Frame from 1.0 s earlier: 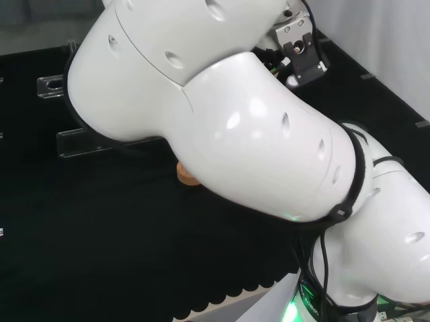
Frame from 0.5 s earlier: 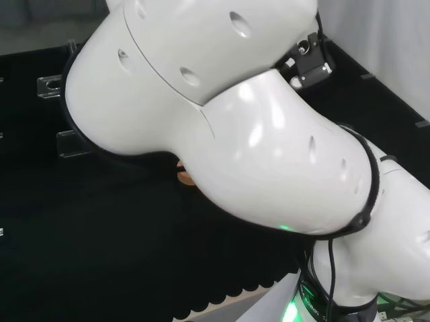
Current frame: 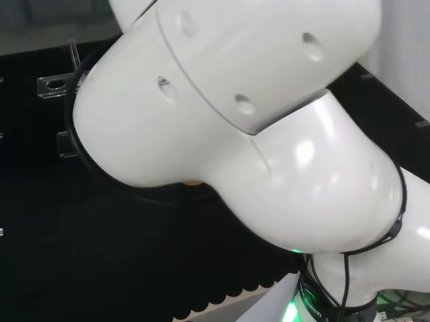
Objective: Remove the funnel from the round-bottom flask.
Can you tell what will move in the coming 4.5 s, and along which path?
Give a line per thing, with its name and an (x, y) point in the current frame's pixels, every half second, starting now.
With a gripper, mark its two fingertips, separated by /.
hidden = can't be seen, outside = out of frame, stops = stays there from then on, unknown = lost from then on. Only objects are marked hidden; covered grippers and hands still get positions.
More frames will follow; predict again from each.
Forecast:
robot gripper: (245, 121)/(228, 111) (218, 127)/(202, 118) (200, 128)/(183, 123) (194, 130)/(178, 129) (196, 135)/(181, 135) (198, 141)/(186, 142) (198, 145)/(188, 146) (197, 149)/(189, 149) (199, 154)/(191, 154) (204, 143)/(196, 143)

